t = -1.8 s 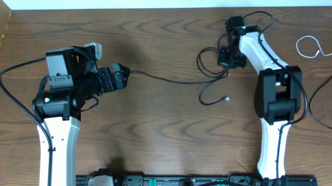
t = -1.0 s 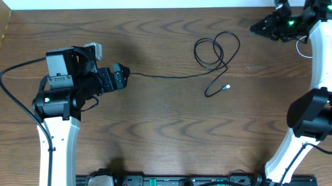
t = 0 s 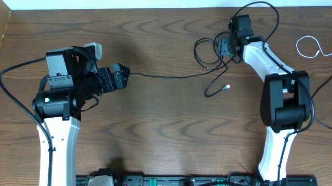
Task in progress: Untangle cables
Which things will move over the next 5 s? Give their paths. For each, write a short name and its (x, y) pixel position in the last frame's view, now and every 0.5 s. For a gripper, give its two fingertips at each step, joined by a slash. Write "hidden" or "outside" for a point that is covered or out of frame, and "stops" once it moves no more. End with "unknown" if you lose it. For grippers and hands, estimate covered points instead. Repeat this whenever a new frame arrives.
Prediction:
black USB cable: (206, 65) (207, 65) (208, 67) (197, 69) (206, 67) (229, 64) (234, 67) (234, 70) stops
robot's right gripper: (221, 48)/(237, 49) (222, 54)/(237, 55) (227, 61)/(227, 61) (216, 64)/(216, 64) (234, 46)/(234, 46) (259, 34)/(259, 34) outside (322, 27)/outside (241, 45)/(241, 45) (224, 47)/(224, 47) (229, 43)/(229, 43)

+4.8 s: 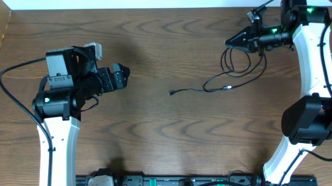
black USB cable: (234, 70) (234, 70) (234, 70) (234, 70) (234, 70) (232, 71) (231, 72) (243, 68) (283, 60) (316, 74) (317, 62)
robot's right gripper: (226, 43)/(226, 43) (231, 42)/(231, 42) (219, 50)/(234, 52) (220, 54)/(234, 58) (223, 53)/(232, 57) (217, 60)/(227, 61) (221, 64)/(221, 64) (239, 47)/(239, 47) (306, 24)/(306, 24) outside outside

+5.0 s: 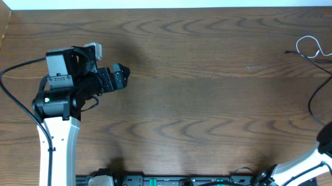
black USB cable: (317, 62) (305, 53) (301, 48) stops
robot's right gripper: outside (316, 22)/(326, 26) (301, 28)/(328, 36) (295, 21)/(329, 25) (286, 59)/(325, 59) (278, 70)/(317, 63) (252, 78)/(287, 68) (243, 101)/(273, 96) (243, 105)/(273, 102) stops

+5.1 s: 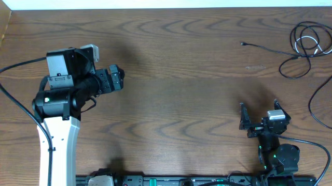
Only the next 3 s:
robot's left gripper: (97, 77)/(123, 73) (88, 76)/(117, 74) (93, 95)/(121, 96) (98, 102)/(125, 104) stops

